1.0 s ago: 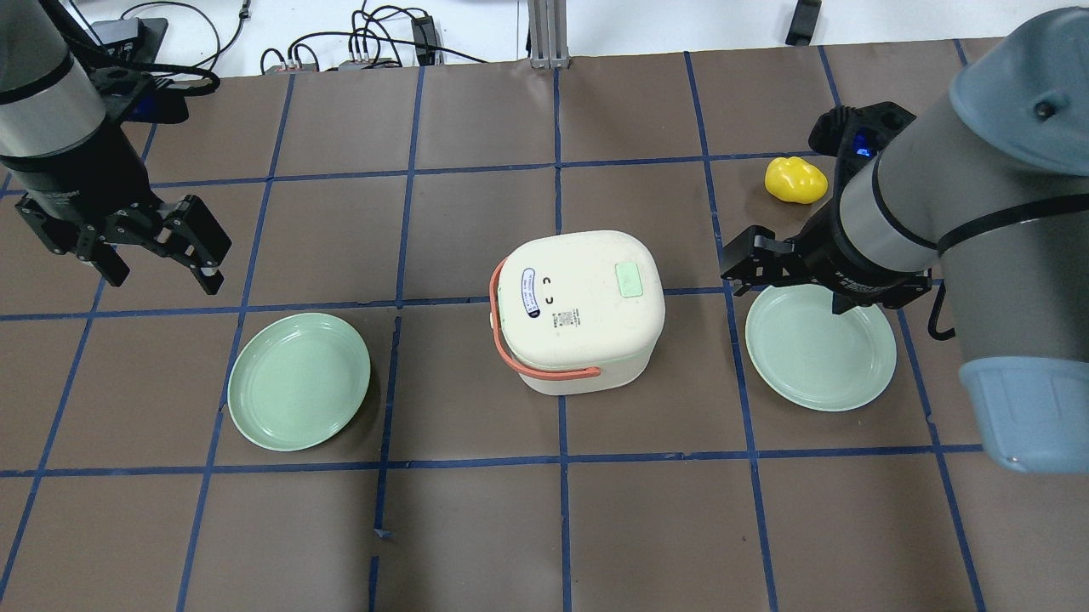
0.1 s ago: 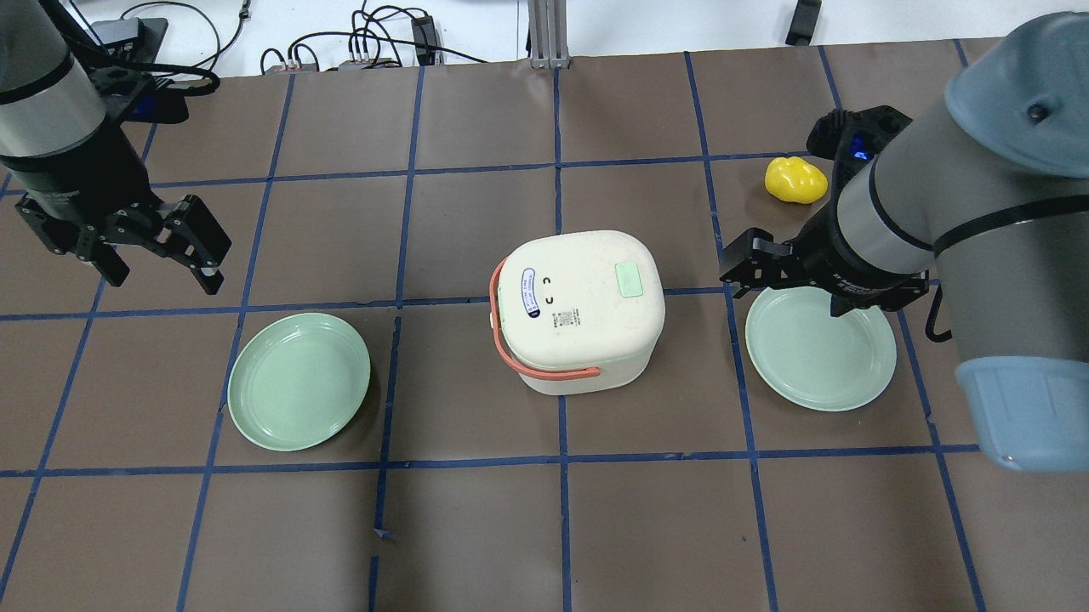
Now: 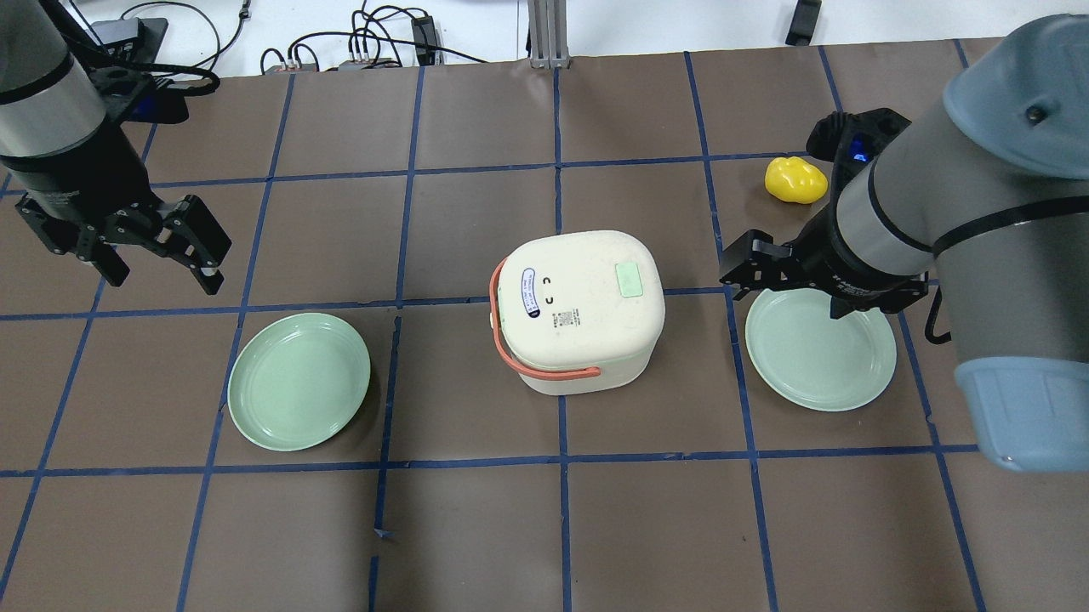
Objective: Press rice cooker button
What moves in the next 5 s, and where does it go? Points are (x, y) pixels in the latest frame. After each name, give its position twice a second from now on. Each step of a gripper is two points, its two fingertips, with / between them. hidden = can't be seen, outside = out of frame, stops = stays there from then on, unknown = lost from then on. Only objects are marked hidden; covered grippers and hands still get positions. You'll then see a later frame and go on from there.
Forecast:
white rice cooker lid: (580, 297) (580, 297) (580, 297) (580, 297) (580, 297) (580, 297) (580, 297) (580, 297) (580, 297) (581, 297) (560, 272)
robot's right gripper: (740, 290)/(831, 308) (737, 278)/(827, 296) (715, 271)/(802, 285) (663, 274)/(719, 281) (644, 272)/(645, 272) (636, 268)/(636, 268) (635, 275)/(635, 275) (634, 279)/(635, 279) (634, 282)/(634, 282) (633, 277)/(634, 278) (634, 204)/(678, 207)

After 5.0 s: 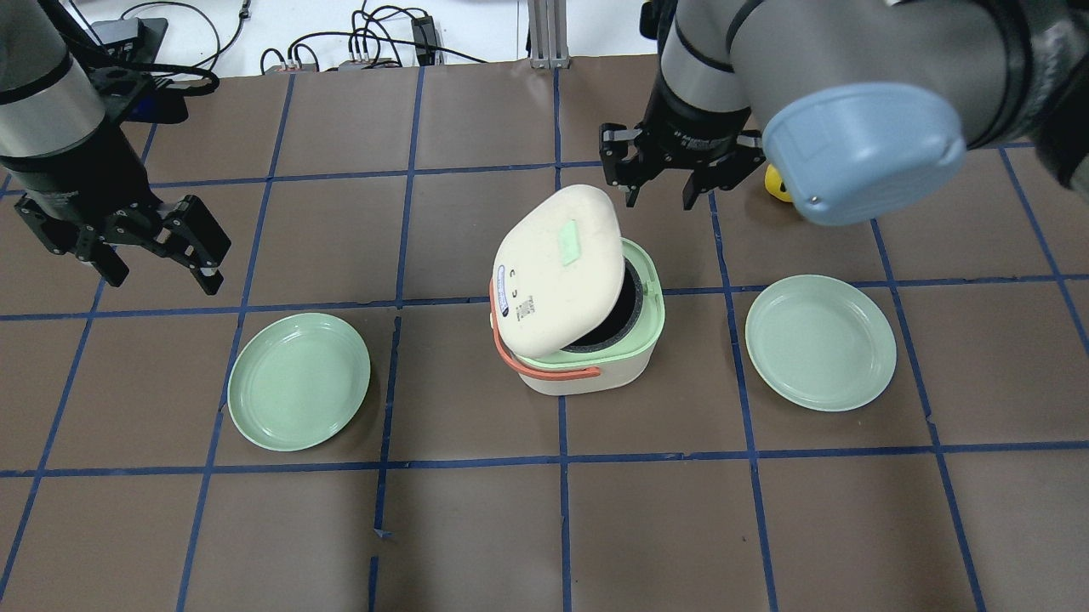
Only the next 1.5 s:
white rice cooker lid: (558, 270) (503, 265) stops
robot's right gripper: (637, 198)/(687, 200) (670, 161)/(766, 160) (690, 204)/(784, 202) (693, 215)/(787, 213)

